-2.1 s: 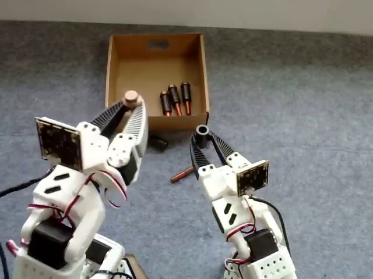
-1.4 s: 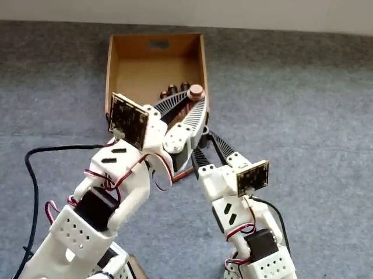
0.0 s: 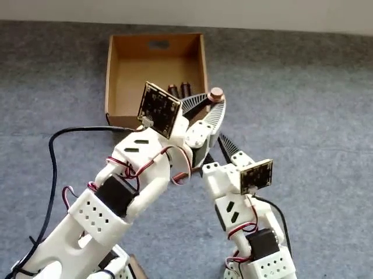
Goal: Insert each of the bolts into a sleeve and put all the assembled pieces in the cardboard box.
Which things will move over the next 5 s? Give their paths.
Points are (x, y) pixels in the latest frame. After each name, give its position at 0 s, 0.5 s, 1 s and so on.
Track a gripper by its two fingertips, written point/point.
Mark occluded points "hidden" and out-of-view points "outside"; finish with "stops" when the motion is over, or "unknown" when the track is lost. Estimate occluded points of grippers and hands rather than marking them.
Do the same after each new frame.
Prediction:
copper bolt: (210, 108) (198, 105) (203, 101) (212, 104) (212, 110) (209, 119) (207, 129) (208, 133) (208, 136) (209, 136) (214, 131)
black sleeve: hidden (206, 134) (207, 134) hidden hidden hidden hidden hidden (207, 135) (207, 136) (213, 130)
left gripper: (209, 94)/(224, 98) (197, 91)/(211, 95) (202, 87)/(217, 91) (210, 90)/(225, 94) (210, 97)/(224, 101) (206, 107)/(220, 111) (202, 117)/(216, 121) (194, 121)/(214, 128) (186, 124)/(213, 135) (104, 142)/(125, 147) (82, 184)/(99, 185)
right gripper: (199, 134)/(216, 130) (198, 134)/(214, 130) (199, 134)/(215, 130) (198, 134)/(214, 130) (200, 133)/(217, 130) (198, 134)/(214, 130) (196, 134)/(213, 131) (198, 134)/(214, 131) (199, 134)/(215, 130) (199, 134)/(216, 131) (205, 128)/(221, 124)

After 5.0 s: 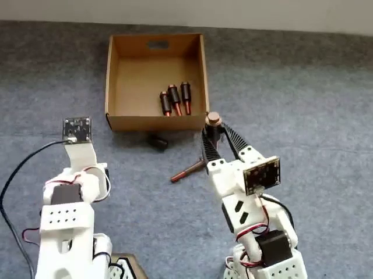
copper bolt: (214, 131) (199, 84) (170, 63) (154, 79) (153, 88) (153, 98) hidden (160, 99) stops
black sleeve: (213, 130) (198, 83) (169, 60) (153, 76) (152, 85) (152, 95) hidden (159, 95) stops
left gripper: (82, 184)/(99, 185) (85, 192)/(101, 192) stops
right gripper: (205, 128)/(221, 124) (190, 83)/(206, 80) (163, 62)/(175, 59) (147, 79)/(159, 75) (147, 88)/(158, 84) (147, 98)/(158, 93) (145, 94)/(159, 89) (173, 67)/(188, 63) (203, 50)/(219, 48) (208, 51)/(224, 49) (200, 65)/(217, 61)

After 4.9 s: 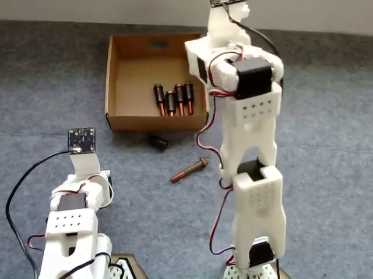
left gripper: (85, 193)/(101, 193) (85, 193)/(101, 193) (85, 193)/(101, 193) (85, 193)/(101, 193) (85, 193)/(101, 193) (80, 194)/(96, 192) (71, 196)/(87, 192) stops
right gripper: (205, 53)/(222, 51) (182, 109)/(198, 102) (164, 151)/(177, 140) (162, 175)/(171, 162) (150, 159)/(159, 147) (146, 155)/(156, 142) (148, 158)/(157, 145) (149, 157)/(159, 144) (150, 152)/(161, 139) (151, 147)/(162, 136) (148, 149)/(157, 139)

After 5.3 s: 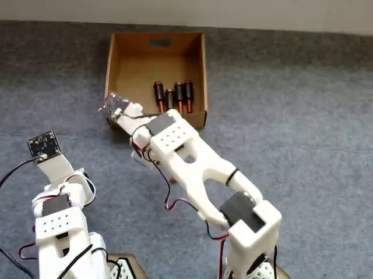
copper bolt: (189, 170) (191, 172) (193, 173) hidden hidden hidden (193, 173) (193, 173) (193, 169) (192, 163) (192, 159)
black sleeve: hidden hidden hidden hidden hidden hidden (264, 154) (264, 154) (264, 153) (264, 153) (255, 150)
left gripper: (69, 196)/(85, 191) (69, 196)/(85, 191) (69, 196)/(85, 191) (74, 193)/(90, 189) (101, 176)/(118, 177) (129, 159)/(146, 165) (156, 147)/(172, 158) (182, 158)/(195, 168) (193, 159)/(204, 168) (194, 153)/(202, 161) (187, 141)/(195, 147)
right gripper: (147, 150)/(154, 141) (152, 170)/(160, 161) (158, 186)/(165, 177) (168, 183)/(176, 175) (199, 172)/(210, 168) (231, 162)/(244, 161) (257, 153)/(272, 155) (257, 152)/(272, 154) (257, 152)/(272, 154) (257, 151)/(272, 154) (248, 148)/(263, 149)

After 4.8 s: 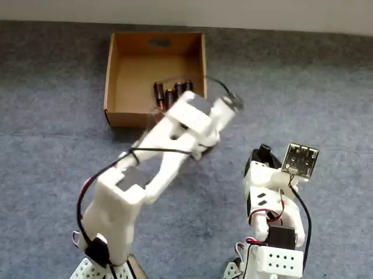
copper bolt: (192, 159) hidden hidden hidden (198, 93) (209, 97) (212, 103) (212, 104) (208, 112) (202, 123) (206, 127)
black sleeve: (264, 153) (241, 145) (218, 137) (213, 129) (209, 121) hidden hidden hidden hidden hidden (205, 125)
left gripper: (195, 150)/(202, 156) (175, 127)/(185, 133) (156, 105)/(169, 109) (177, 90)/(193, 95) (198, 76)/(217, 80) (209, 80)/(226, 84) (211, 86)/(226, 91) (210, 88)/(225, 93) (205, 97)/(220, 102) (196, 108)/(211, 114) (194, 115)/(209, 123)
right gripper: (257, 151)/(272, 153) (233, 143)/(249, 143) (210, 135)/(226, 133) (205, 128)/(221, 125) (200, 120)/(217, 116) (201, 120)/(218, 116) (202, 120)/(218, 117) (202, 120)/(219, 117) (197, 123)/(214, 119) (194, 125)/(211, 120) (197, 124)/(214, 120)

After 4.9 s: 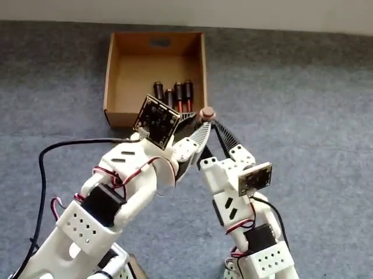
copper bolt: (206, 126) (206, 131) (204, 133) (209, 112) (163, 83) (138, 77) (132, 90) (139, 96) (144, 95) hidden (149, 98)
black sleeve: (205, 125) (205, 127) (203, 131) (209, 111) (162, 80) (137, 73) (131, 87) (138, 93) (143, 91) hidden (147, 95)
left gripper: (196, 113)/(210, 121) (186, 121)/(202, 129) (93, 148)/(112, 154) (75, 190)/(91, 189) (82, 195)/(98, 195) (85, 197)/(101, 198) stops
right gripper: (197, 124)/(214, 120) (197, 124)/(214, 120) (195, 129)/(213, 125) (199, 109)/(219, 104) (155, 81)/(169, 77) (131, 76)/(143, 71) (125, 90)/(137, 85) (133, 96)/(144, 91) (138, 94)/(150, 90) (140, 95)/(154, 91) (142, 73)/(158, 68)

